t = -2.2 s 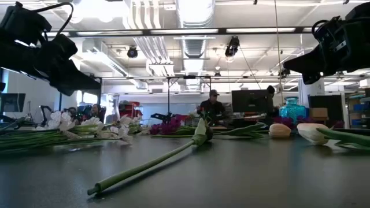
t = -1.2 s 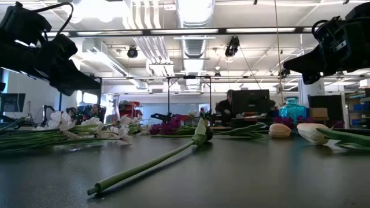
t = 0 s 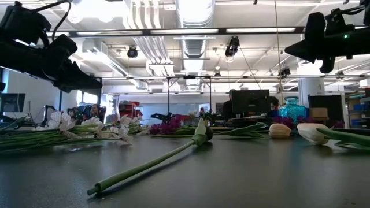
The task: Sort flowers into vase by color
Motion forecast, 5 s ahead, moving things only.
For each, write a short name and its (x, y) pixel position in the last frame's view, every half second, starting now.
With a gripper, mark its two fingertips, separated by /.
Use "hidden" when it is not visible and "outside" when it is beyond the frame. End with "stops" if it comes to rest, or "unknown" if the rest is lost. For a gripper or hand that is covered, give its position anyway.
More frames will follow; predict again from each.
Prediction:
purple flower bunch: (302, 125) (302, 125) (302, 125) (302, 125) (302, 125) (302, 125) (302, 125) (300, 124) (292, 113) (278, 62) (278, 40)
robot's left gripper: (101, 88)/(101, 88) (102, 86)/(102, 86) (106, 77)/(106, 77) (106, 89)/(106, 89) (106, 94)/(106, 94) (108, 89)/(108, 89) (108, 89)/(108, 89) (107, 90)/(107, 90) stops
robot's right gripper: (282, 56)/(282, 56) (277, 75)/(277, 75) (283, 67)/(283, 68) (298, 74)/(298, 74) (316, 91)/(316, 91) (313, 106)/(321, 107) (313, 126)/(327, 124) (317, 137)/(330, 136) (305, 123)/(306, 124) (265, 57)/(265, 57) (281, 45)/(281, 45)

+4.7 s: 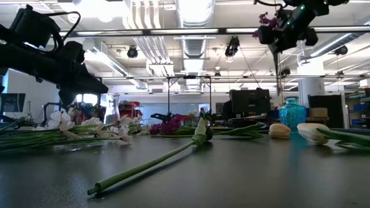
purple flower bunch: (273, 42) (279, 43) (276, 55) (275, 65) (277, 70) (277, 74) stops
robot's left gripper: (107, 92)/(107, 92) (107, 92)/(107, 92) (107, 92)/(107, 92) (107, 92)/(107, 92) (107, 92)/(107, 92) (107, 92)/(107, 92) (107, 90)/(107, 90) (102, 81)/(102, 81) (92, 88)/(92, 88) (102, 92)/(102, 92) (82, 106)/(82, 106)
robot's right gripper: (274, 52)/(274, 52) (282, 48)/(283, 48) (277, 65)/(278, 65) (276, 74)/(277, 74) (283, 77)/(286, 76) (280, 83)/(287, 80) (281, 74)/(290, 70) (296, 58)/(302, 56) (298, 36)/(298, 36) (298, 21)/(298, 21) (297, 22)/(297, 22)

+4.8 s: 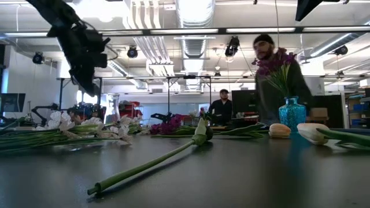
robot's left gripper: (92, 97)/(92, 97) (79, 114)/(79, 114) (79, 123)/(79, 122) (80, 125)/(80, 125) (93, 124)/(93, 125) (97, 123)/(97, 123) (86, 121)/(86, 121) (86, 109)/(86, 108) (84, 127)/(84, 127) (85, 128)/(85, 128) (98, 122)/(98, 122)

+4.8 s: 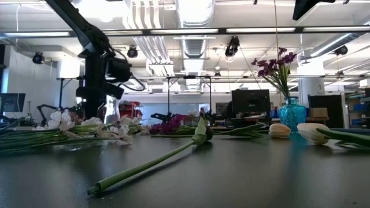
white flower bunch: (120, 126) (120, 126) (121, 127) (122, 128) (125, 128) (128, 127) (128, 127) (128, 127) (128, 122) (132, 75) (125, 53)
robot's left gripper: (92, 125)/(92, 125) (122, 112)/(122, 112) (129, 120)/(129, 120) (128, 133)/(128, 133) (132, 122)/(132, 122) (117, 106)/(117, 106) (107, 122)/(105, 122) (105, 134)/(104, 134) (107, 131)/(107, 131) (125, 80)/(125, 80) (131, 41)/(131, 41)
robot's right gripper: (294, 21)/(294, 21) (294, 21)/(294, 21) (294, 21)/(294, 21) (294, 21)/(294, 21) (294, 21)/(294, 21) (293, 21)/(294, 21) (289, 19)/(289, 20) (289, 19)/(289, 20) (277, 15)/(278, 15) (273, 18)/(273, 18) (262, 22)/(262, 22)

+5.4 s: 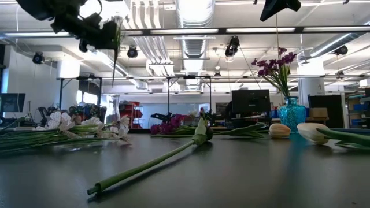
white flower bunch: (117, 43) (117, 57) (116, 71) (116, 77) (116, 82) (115, 85) stops
dark flower bud with long green stem: (162, 157) (162, 157) (162, 157) (162, 157) (162, 157) (162, 157) (162, 157) (162, 157) (162, 157) (161, 158) (247, 103)
robot's left gripper: (119, 48)/(119, 48) (117, 63)/(117, 63) (116, 79)/(116, 79) (117, 86)/(118, 85) (113, 83)/(116, 81) (103, 63)/(104, 61) (94, 56)/(95, 54) (97, 63)/(98, 60) (97, 68)/(99, 65) stops
robot's right gripper: (261, 22)/(261, 22) (261, 22)/(261, 22) (260, 21)/(260, 21) (260, 21)/(260, 21) (260, 21)/(260, 21) (262, 16)/(262, 16) (249, 14)/(249, 14) (225, 45)/(226, 46) (191, 101)/(205, 109) (193, 139)/(208, 143) (212, 80)/(212, 80)

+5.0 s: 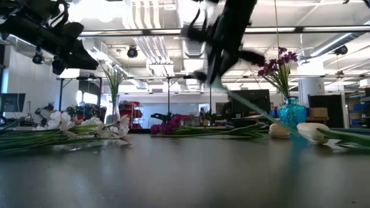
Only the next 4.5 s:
dark flower bud with long green stem: (247, 103) (284, 27) (296, 27) (290, 39) (288, 55) (289, 69) (290, 77) (291, 78) (294, 79) (293, 80)
robot's right gripper: (212, 80)/(212, 80) (273, 4)/(273, 4) (276, 2)/(276, 2) (282, 19)/(282, 19) (283, 31)/(283, 31) (281, 50)/(281, 50) (283, 58)/(288, 58) (288, 55)/(297, 55) (291, 64)/(291, 64) (290, 65)/(292, 65)

